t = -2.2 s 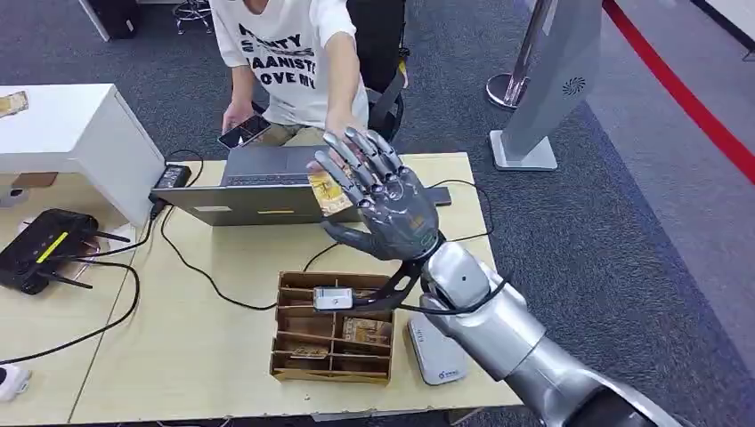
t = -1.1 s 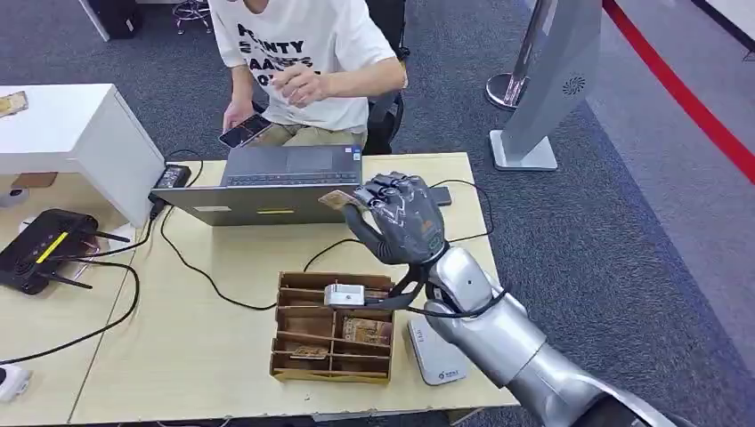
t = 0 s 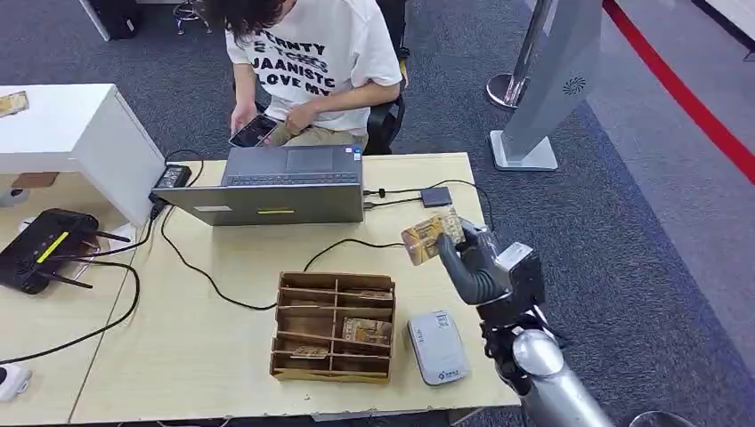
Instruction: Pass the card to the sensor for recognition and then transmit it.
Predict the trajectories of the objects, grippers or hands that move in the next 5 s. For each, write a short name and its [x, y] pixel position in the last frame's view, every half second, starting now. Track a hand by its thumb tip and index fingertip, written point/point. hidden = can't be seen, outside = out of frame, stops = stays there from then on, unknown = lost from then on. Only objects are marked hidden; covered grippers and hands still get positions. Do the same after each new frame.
yellow card: [433, 236] [452, 265] [472, 294] [464, 307] [457, 321] [445, 333] [444, 336] stops
black smartphone: [254, 132] [247, 133] [239, 134] [248, 135] [256, 136] [247, 133] [229, 118] [222, 108] [224, 106] [230, 110] [237, 118]
robot hand: [444, 238]/[460, 226] [462, 268]/[477, 255] [480, 297]/[494, 284] [472, 311]/[485, 295] [464, 325]/[475, 306] [453, 336]/[463, 316] [452, 339]/[460, 318] [453, 339]/[462, 318] [453, 340]/[461, 320] stops
human hand on the left: [245, 123]/[234, 133] [241, 120]/[229, 134] [237, 118]/[224, 134] [245, 120]/[232, 136] [252, 122]/[240, 137] [242, 121]/[231, 133] [223, 108]/[214, 119] [214, 97]/[208, 110] [215, 96]/[211, 109] [218, 101]/[216, 114] [224, 110]/[221, 122]
human hand on the right: [283, 124]/[287, 133] [284, 123]/[288, 134] [284, 121]/[290, 136] [286, 123]/[291, 135] [289, 124]/[291, 135] [284, 122]/[289, 134] [277, 119]/[280, 131] [268, 121]/[272, 132] [266, 125]/[269, 137] [273, 127]/[276, 141] [278, 127]/[281, 140]

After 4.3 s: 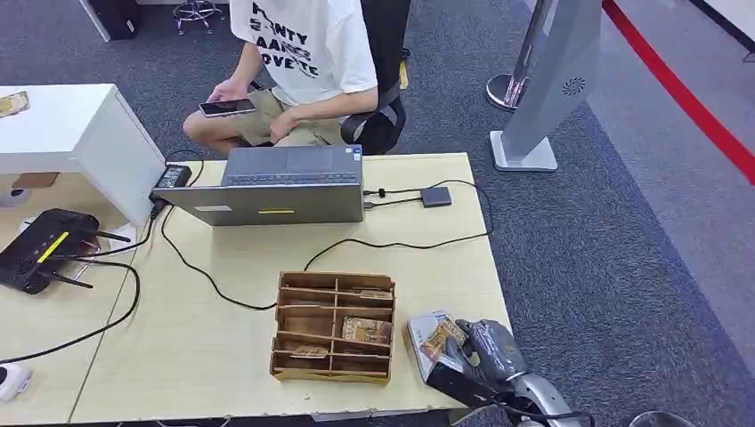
yellow card: [444, 340] [442, 340] [441, 340] [445, 329] [457, 307] [463, 276] [409, 236] [368, 191] [355, 166] [332, 145] [302, 117]
black smartphone: [228, 107] [234, 115] [241, 122] [234, 115] [225, 106] [236, 119] [248, 129] [243, 128] [236, 126] stops
robot hand: [452, 342]/[459, 322] [450, 343]/[458, 323] [449, 343]/[457, 323] [452, 332]/[464, 314] [465, 311]/[482, 298] [474, 282]/[493, 266] [419, 243]/[433, 227] [374, 198]/[383, 183] [361, 173]/[366, 159] [351, 201]/[374, 158] [342, 255]/[395, 162]
human hand on the left: [216, 98]/[214, 111] [222, 106]/[219, 119] [228, 115]/[224, 127] [221, 107]/[218, 119] [213, 96]/[211, 109] [223, 111]/[219, 123] [237, 120]/[230, 132] [231, 120]/[227, 132] [223, 117]/[221, 130] stops
human hand on the right: [270, 127]/[274, 142] [276, 127]/[279, 140] [282, 127]/[284, 139] [275, 126]/[277, 138] [267, 124]/[269, 137] [277, 112]/[278, 123] [297, 94]/[293, 94] [339, 132]/[329, 145] [352, 159]/[342, 177] [327, 140]/[320, 150] [294, 111]/[290, 119]

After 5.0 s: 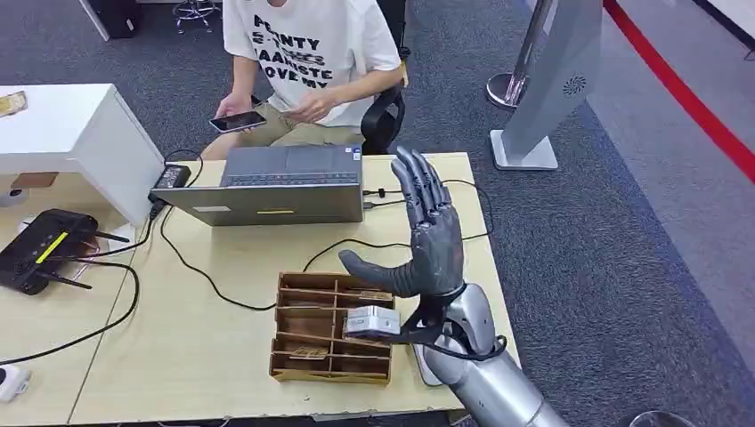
yellow card: [302, 117] [322, 115] [342, 113] [400, 163] stops
brown divided organizer box: [333, 327] [333, 327] [333, 327] [333, 327] [333, 327] [333, 327] [333, 327] [333, 327] [332, 329] [330, 333] [327, 341]
black smartphone: [238, 121] [238, 119] [237, 117] [255, 129] [268, 121] [270, 112] [265, 112] [257, 112] [261, 116] stops
robot hand: [342, 255]/[395, 162] [331, 295]/[362, 238] [321, 336]/[328, 315] [313, 352]/[316, 304] [322, 346]/[327, 315] [332, 335]/[335, 302] [347, 322]/[349, 289] [363, 313]/[369, 286] [369, 307]/[375, 288] [374, 302]/[377, 290] [374, 298]/[380, 287]
human hand on the left: [225, 113]/[224, 126] [225, 111]/[224, 124] [224, 109]/[224, 123] [244, 120]/[238, 134] [255, 112]/[251, 126] [256, 102]/[255, 118] [250, 102]/[250, 118] [242, 102]/[243, 119] [246, 107]/[245, 122] [251, 113]/[248, 127] [249, 113]/[245, 126]
human hand on the right: [294, 111]/[290, 119] [313, 111]/[314, 120] [333, 111]/[339, 120] [399, 156]/[410, 163] [403, 217]/[429, 227] [417, 292]/[449, 307] [413, 298]/[439, 312] [393, 267]/[414, 278] [377, 195]/[391, 203] [361, 138]/[368, 145] [324, 139]/[329, 146]

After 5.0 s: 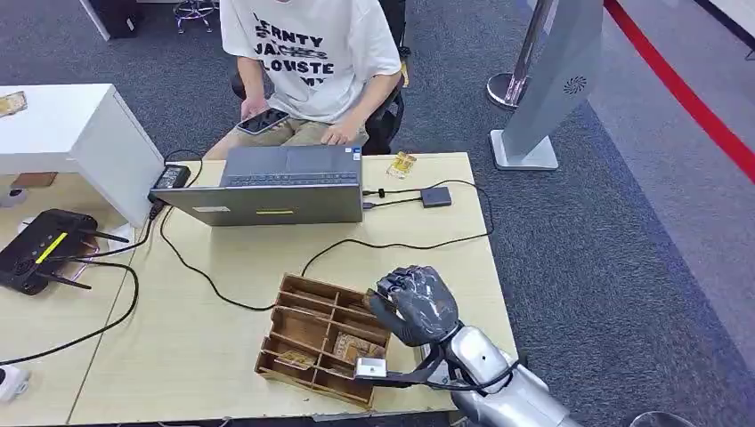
yellow card: [382, 300] [413, 264] [439, 252] [437, 223] [402, 180] [367, 157] [349, 134] [384, 150] [400, 170] stops
black smartphone: [262, 121] [248, 118] [249, 120] [244, 121] [237, 120] [238, 118] [234, 114] [241, 117] [248, 119] stops
robot hand: [374, 298]/[380, 287] [422, 262]/[434, 254] [453, 250]/[467, 245] [451, 221]/[465, 216] [412, 184]/[425, 178] [383, 191]/[396, 174] [365, 233]/[401, 169] [379, 250]/[403, 194] [375, 321]/[358, 304] outside outside
human hand on the left: [249, 113]/[245, 126] [242, 109]/[238, 124] [243, 111]/[245, 128] [237, 112]/[243, 129] [231, 110]/[236, 128] [231, 108]/[239, 126] [222, 106]/[237, 123] [228, 109]/[243, 125] [233, 112]/[249, 127] stops
human hand on the right: [324, 139]/[329, 146] [322, 144]/[329, 151] [355, 148]/[360, 169] [379, 165]/[376, 190] [377, 172]/[370, 192] [353, 146]/[356, 165] [347, 127]/[354, 140] [385, 142]/[392, 153] [401, 162]/[410, 174] [402, 159]/[411, 170] [403, 155]/[412, 164]

